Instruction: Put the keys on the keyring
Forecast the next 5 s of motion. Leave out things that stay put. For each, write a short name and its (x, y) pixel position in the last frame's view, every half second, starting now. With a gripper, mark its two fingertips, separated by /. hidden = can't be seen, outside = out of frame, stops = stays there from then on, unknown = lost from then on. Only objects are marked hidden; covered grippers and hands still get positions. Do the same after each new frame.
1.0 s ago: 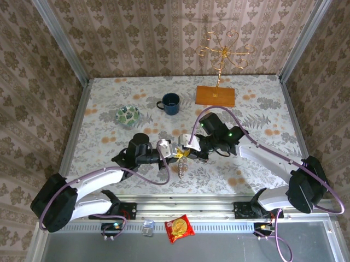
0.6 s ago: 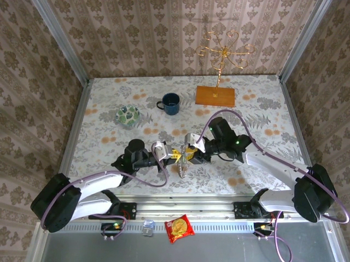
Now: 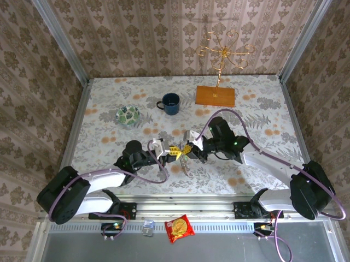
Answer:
large metal keyring disc: (183, 160) (183, 162) (181, 162) (180, 160) (180, 159) (180, 159) (176, 159) (170, 158) (177, 163) (183, 168) (183, 168)
robot's left gripper: (182, 151)/(182, 152) (180, 151)/(181, 154) (181, 154)/(181, 154) (180, 152)/(180, 152) (180, 150)/(180, 151) (180, 150)/(180, 151) (175, 144)/(178, 153) (125, 126)/(142, 133) (111, 125)/(130, 125) (105, 129)/(124, 128) (99, 130)/(120, 129)
robot's right gripper: (182, 153)/(182, 152) (182, 154)/(182, 153) (185, 158)/(185, 152) (189, 159)/(190, 152) (183, 159)/(184, 152) (183, 152)/(183, 151) (187, 151)/(187, 151) (172, 151)/(172, 150) (177, 154)/(177, 154) (196, 157)/(197, 156) (211, 153)/(214, 145)

